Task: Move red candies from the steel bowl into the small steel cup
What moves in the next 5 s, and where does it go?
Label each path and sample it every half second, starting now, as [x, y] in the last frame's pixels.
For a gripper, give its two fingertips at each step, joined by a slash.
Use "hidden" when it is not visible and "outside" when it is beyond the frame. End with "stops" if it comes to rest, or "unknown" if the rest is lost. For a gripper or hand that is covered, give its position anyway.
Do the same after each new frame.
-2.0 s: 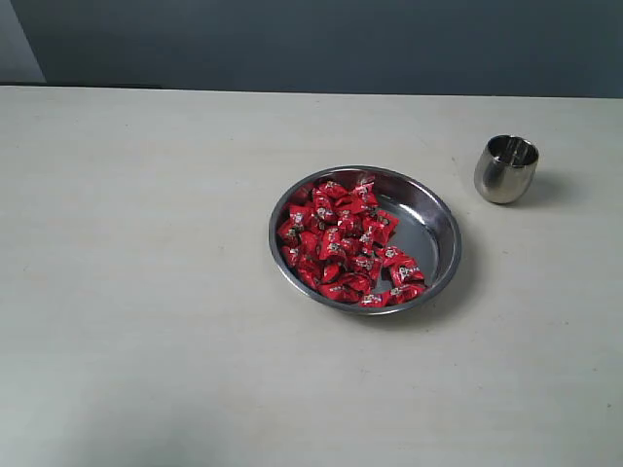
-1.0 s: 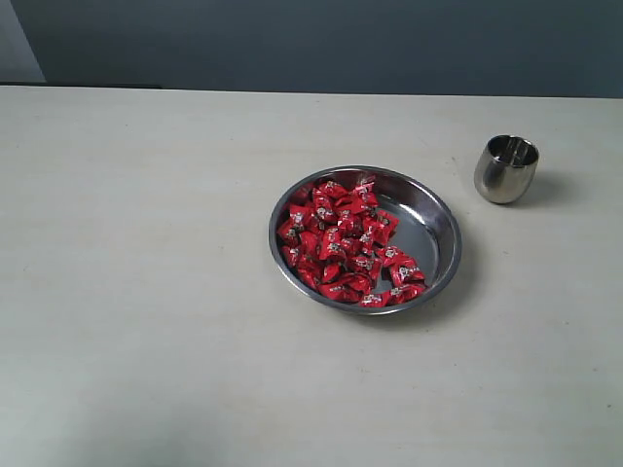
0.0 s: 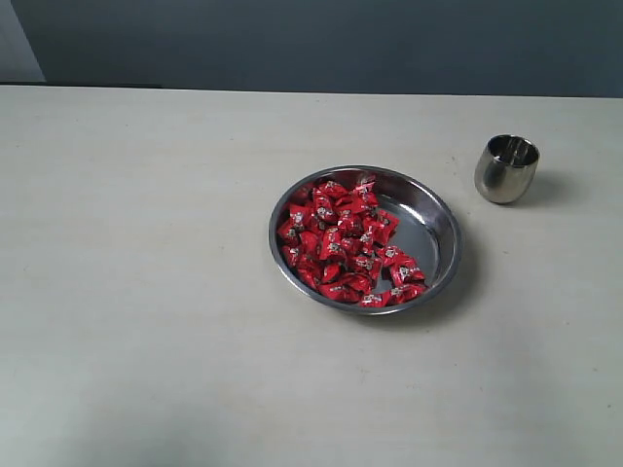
red wrapped candy: [391, 256] [391, 256] [391, 256] [391, 256] [391, 256] [391, 256] [392, 254] [393, 250] [393, 246] [393, 230] [406, 196]
robot's right gripper: outside outside [416, 123]/[432, 119] [353, 204]/[377, 194] [378, 250]/[403, 239] [388, 272]/[413, 262] [389, 272]/[416, 263] [389, 271]/[416, 263] [389, 264]/[406, 258] [398, 251]/[399, 250] [414, 222]/[415, 222]

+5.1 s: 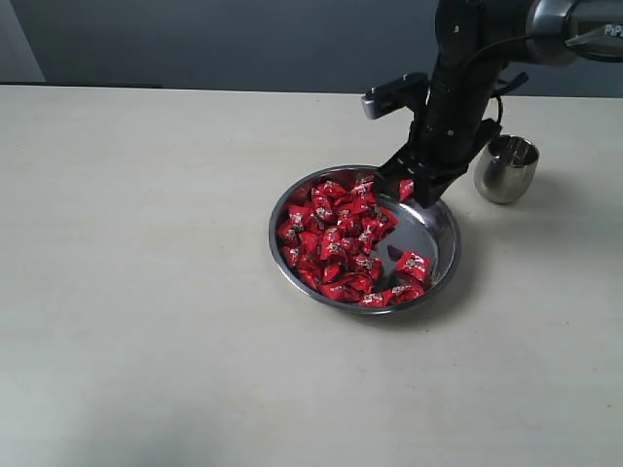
red wrapped candy: [409, 189] [488, 127] [510, 125] hidden hidden hidden hidden hidden hidden hidden hidden
red wrapped candy: [413, 266] [413, 266] [413, 266] [413, 266] [413, 266] [413, 266] [413, 266] [415, 270] [416, 260] [410, 206] [453, 158]
robot's right gripper: [421, 203]/[421, 203] [507, 139]/[507, 139] [523, 139]/[525, 139] [509, 140]/[531, 136] [393, 210]/[419, 200] [400, 252]/[427, 240] [399, 273]/[426, 262] [398, 276]/[426, 264] [402, 283]/[424, 275] [402, 236]/[414, 230] [437, 150]/[451, 144]

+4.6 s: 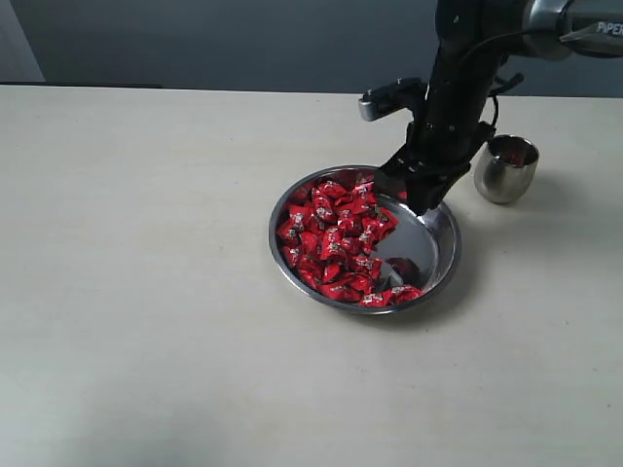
red wrapped candy: [409, 196] [463, 149] [507, 119] [505, 147] hidden hidden hidden hidden hidden hidden hidden
robot's right gripper: [410, 218]/[422, 212] [463, 140]/[477, 135] [503, 136]/[518, 134] [500, 140]/[520, 137] [368, 188]/[394, 175] [380, 220]/[404, 205] [371, 221]/[395, 208] [369, 217]/[385, 210] [370, 219]/[386, 212] [370, 230]/[386, 223] [378, 224]/[378, 224]

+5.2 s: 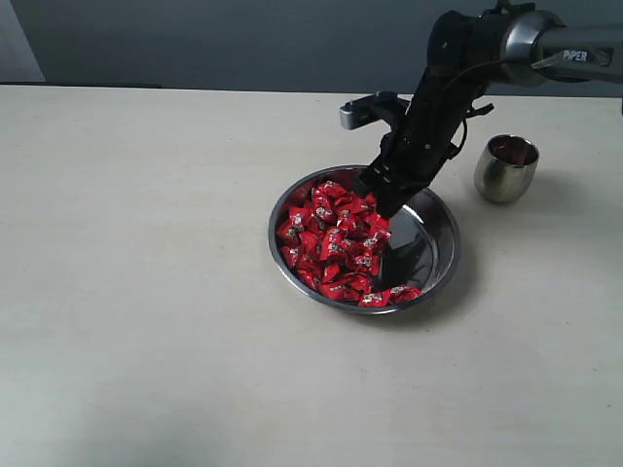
red wrapped candy: [380, 223] [420, 148] [505, 125] hidden hidden hidden hidden hidden hidden hidden hidden
red wrapped candy: [373, 240] [378, 239] [378, 239] [378, 239] [378, 239] [378, 239] [378, 239] [376, 244] [386, 205] [473, 144] [498, 141]
robot's right gripper: [379, 214]/[379, 214] [423, 143]/[423, 143] [510, 119]/[510, 119] [503, 141]/[514, 139] [484, 127]/[506, 125] [375, 207]/[398, 198] [373, 240]/[395, 232] [374, 246]/[381, 244] [392, 206]/[392, 205] [476, 132]/[477, 131] [517, 123]/[518, 122]

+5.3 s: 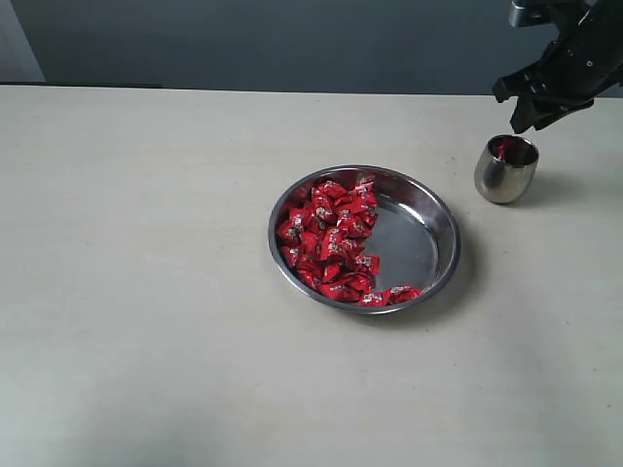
red wrapped candy: [355, 207] [355, 207] [355, 207] [354, 211] [360, 194] [374, 170] [470, 122] [513, 120] [512, 157] stops
red wrapped candy: [353, 226] [353, 226] [353, 226] [355, 228] [362, 230] [369, 231] stops
robot's right gripper: [510, 124]/[531, 122] [423, 130]/[442, 127] [355, 208]/[371, 200] [353, 220]/[369, 212] [364, 216]/[365, 216] [377, 171]/[377, 171] [477, 115]/[477, 115] [517, 116]/[517, 116] [498, 133]/[521, 130] [381, 169]/[401, 163] [361, 223]/[384, 213]

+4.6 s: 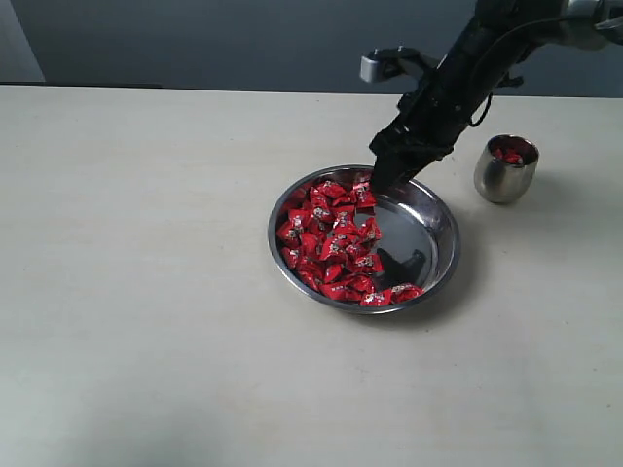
red wrapped candy: [369, 231] [369, 231] [369, 231] hidden [395, 204] [472, 173] [519, 156] stops
robot's right gripper: [369, 188]/[392, 179] [359, 231]/[382, 220] [354, 246]/[375, 237] [363, 245]/[364, 244] [382, 192]/[383, 192] [506, 129]/[507, 129] [494, 132]/[516, 130] [364, 155]/[382, 150] [350, 194]/[372, 183] [350, 204]/[373, 194] [361, 203]/[362, 202]

